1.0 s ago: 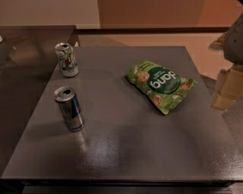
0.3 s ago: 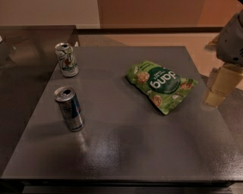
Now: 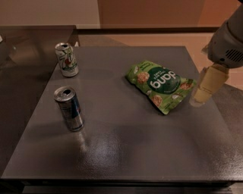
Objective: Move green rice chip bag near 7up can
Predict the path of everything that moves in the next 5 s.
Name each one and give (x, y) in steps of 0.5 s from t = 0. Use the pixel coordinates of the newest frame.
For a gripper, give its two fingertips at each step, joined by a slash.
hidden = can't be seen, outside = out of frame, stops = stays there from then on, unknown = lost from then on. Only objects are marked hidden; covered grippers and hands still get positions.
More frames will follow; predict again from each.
green rice chip bag: (160, 85) (160, 85) (160, 85) (160, 85) (160, 85) (159, 85) (158, 84) (149, 80) (137, 74) (124, 72) (113, 72)
robot gripper: (195, 104)/(202, 51) (177, 99)/(189, 58) (161, 94)/(175, 62) (151, 95)/(166, 66) (144, 98)/(161, 69) (147, 95)/(157, 75) (149, 93)/(153, 84) (145, 86)/(147, 82) (135, 80)/(137, 76) (123, 78)/(125, 74) (114, 78)/(116, 74)

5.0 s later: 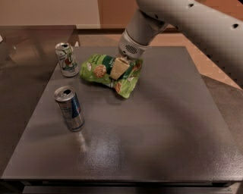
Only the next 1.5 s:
green rice chip bag: (113, 72) (107, 72) (105, 73) (105, 73)
robot gripper: (114, 78)/(116, 74) (108, 78)/(111, 74) (106, 79)/(109, 71) (104, 80)/(109, 69)

